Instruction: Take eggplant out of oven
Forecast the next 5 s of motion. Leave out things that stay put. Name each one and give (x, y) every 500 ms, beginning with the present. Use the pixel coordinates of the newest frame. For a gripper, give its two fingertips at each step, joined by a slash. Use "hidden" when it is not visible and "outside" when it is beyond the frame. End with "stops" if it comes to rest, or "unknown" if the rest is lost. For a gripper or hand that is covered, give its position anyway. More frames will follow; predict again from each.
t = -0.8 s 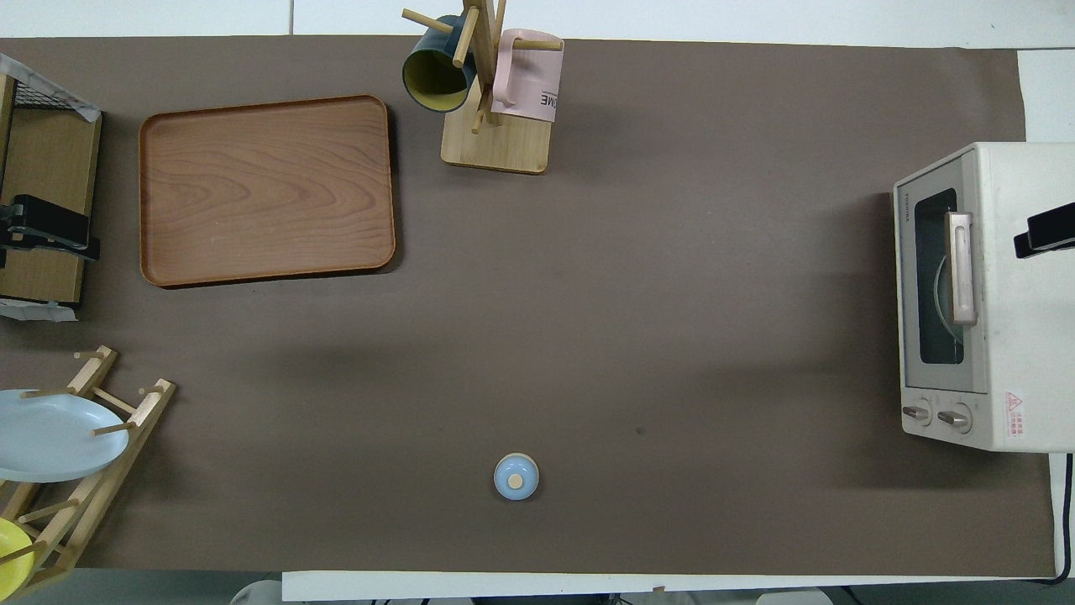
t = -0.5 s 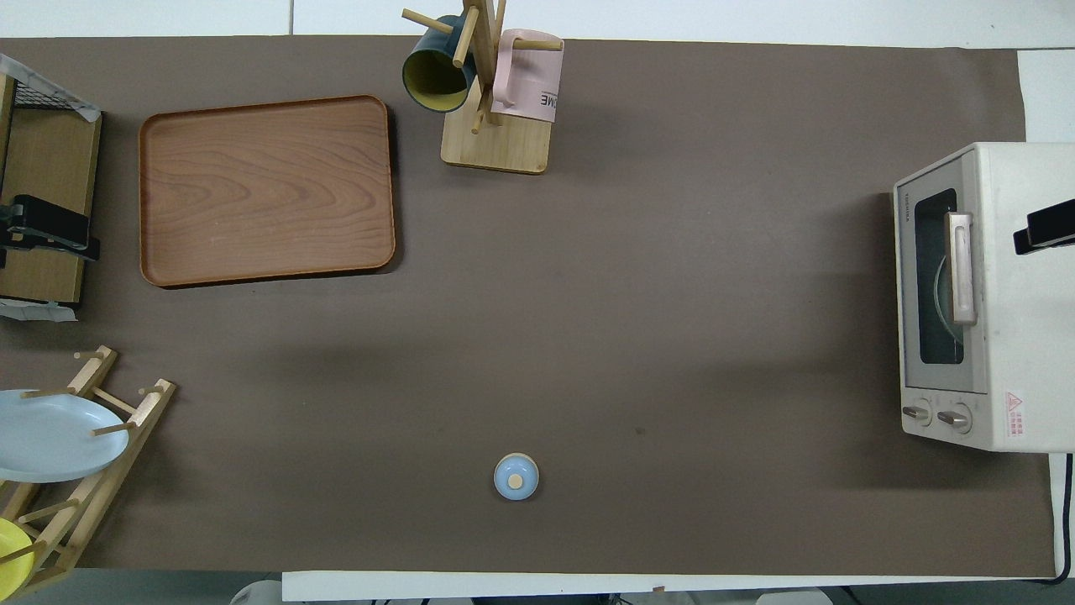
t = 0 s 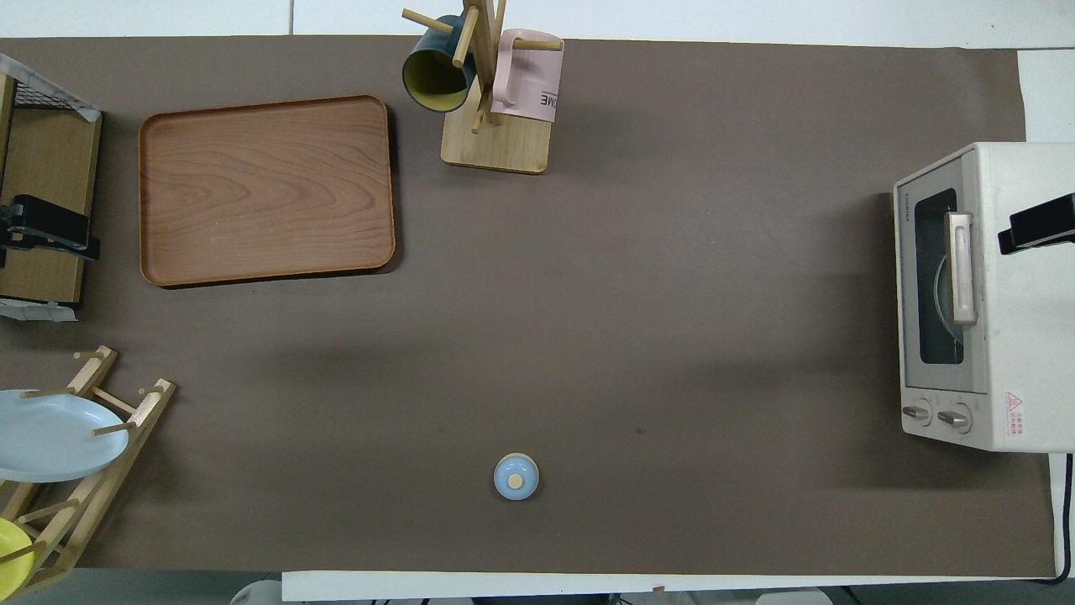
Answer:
toaster oven door: (939, 277) (939, 277) (939, 277) (939, 277) (916, 277) (874, 279) (850, 285) stops
robot's right gripper: outside/(1009, 244) (1024, 237)/(1007, 237) (984, 261)/(984, 261) (971, 268)/(971, 268) (942, 270)/(942, 270) (821, 260)/(820, 260) (770, 259)/(767, 259) (825, 274)/(780, 271) (871, 295)/(825, 297) (886, 296)/(850, 303) (863, 300)/(860, 301)

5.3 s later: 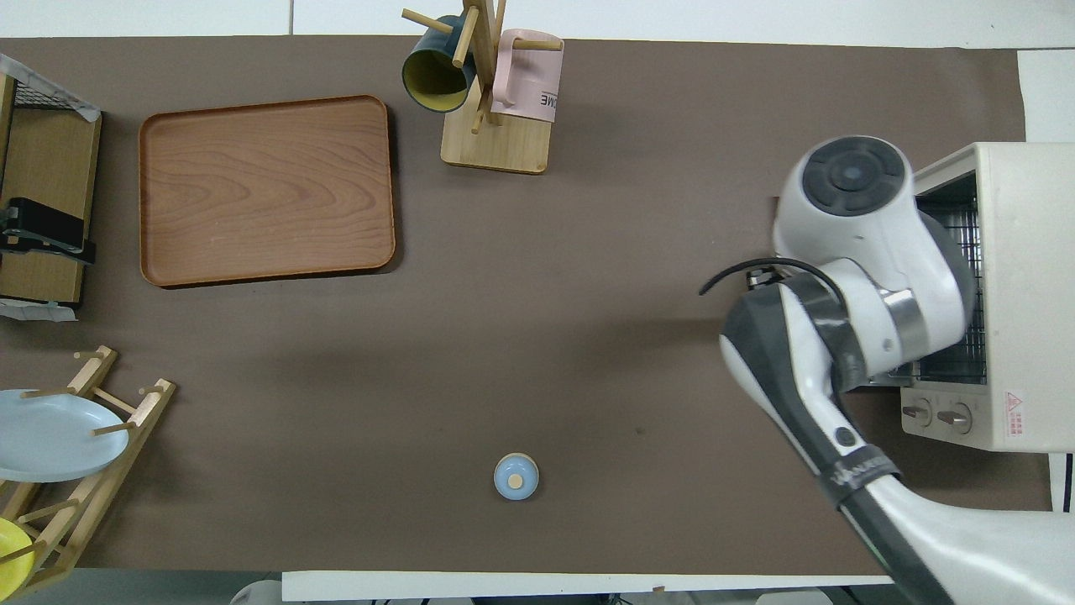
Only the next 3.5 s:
pale green plate: hidden (605, 286) (492, 306) stops
dark eggplant: hidden (634, 283) (477, 311) (477, 311) (480, 311) (468, 300) (376, 248) (255, 197)
robot's left gripper: (82, 252)/outside (65, 259)/outside (96, 278)/(11, 289) (316, 271)/(246, 287) (476, 273)/(419, 294) (490, 282)/(463, 291) (365, 213)/(340, 218) (271, 164)/(239, 168)
robot's right gripper: (801, 289)/(800, 289) (536, 274)/(534, 274) (433, 286)/(415, 279) (569, 220)/(545, 214) (721, 283)/(720, 283) (759, 292)/(759, 292) (784, 287)/(783, 287) (830, 277)/(828, 277)

